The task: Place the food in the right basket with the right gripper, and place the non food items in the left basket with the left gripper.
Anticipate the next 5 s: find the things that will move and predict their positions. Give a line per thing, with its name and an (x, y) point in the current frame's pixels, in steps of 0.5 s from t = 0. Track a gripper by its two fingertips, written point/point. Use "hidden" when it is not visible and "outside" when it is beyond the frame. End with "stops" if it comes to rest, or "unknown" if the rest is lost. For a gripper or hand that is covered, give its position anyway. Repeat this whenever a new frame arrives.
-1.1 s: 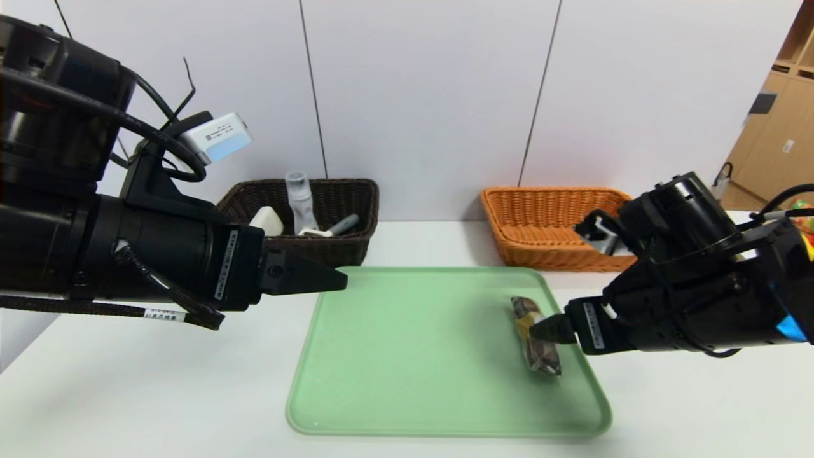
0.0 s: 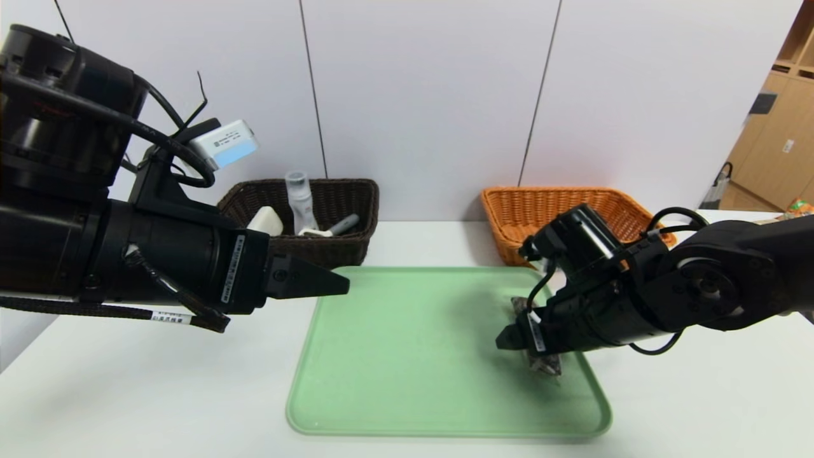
wrapped chocolate pack: (535, 336) (535, 336) (531, 337) (534, 306) (556, 242) (610, 182) (597, 168) (578, 178) (562, 204) (557, 224) (558, 224)
robot's left gripper: (281, 271)/(343, 281) (280, 275)/(343, 286) (279, 276)/(342, 287) (277, 276)/(339, 288) (274, 275)/(336, 286) (275, 272)/(337, 283) (278, 272)/(341, 283) (281, 275)/(344, 286) (289, 270)/(351, 279) (289, 270)/(351, 280) (282, 255)/(345, 262)
robot's right gripper: (499, 336)/(558, 325) (503, 340)/(548, 331) (522, 340)/(527, 339) (523, 330)/(528, 329) (549, 245)/(555, 244) (607, 183)/(613, 182) (605, 170)/(609, 167) (587, 181)/(590, 177) (579, 192)/(582, 188) (564, 207)/(579, 180) (566, 203)/(594, 170)

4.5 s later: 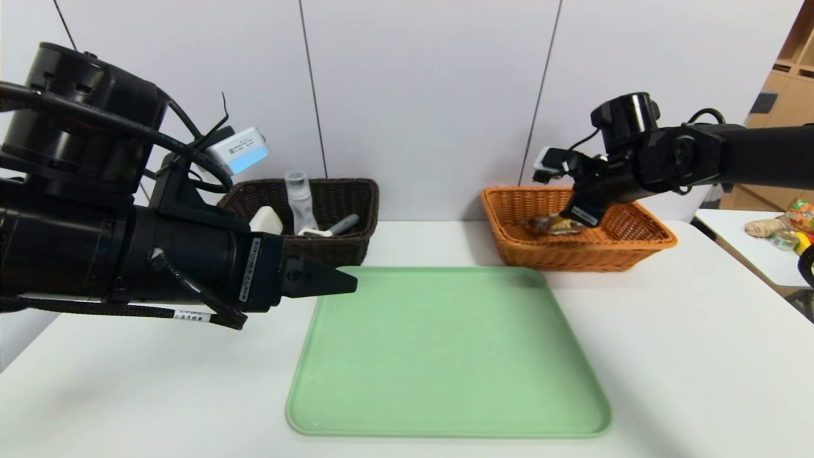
robot's left gripper: (289, 270)/(351, 280) (284, 257)/(347, 264) (234, 227)/(303, 229) (111, 224)/(195, 220) outside/(93, 266) outside/(12, 373) outside outside outside outside outside
robot's right gripper: (565, 207)/(579, 181) (566, 204)/(593, 171) (588, 188)/(643, 174) (661, 196)/(740, 195) (791, 283)/outside outside outside outside outside outside outside

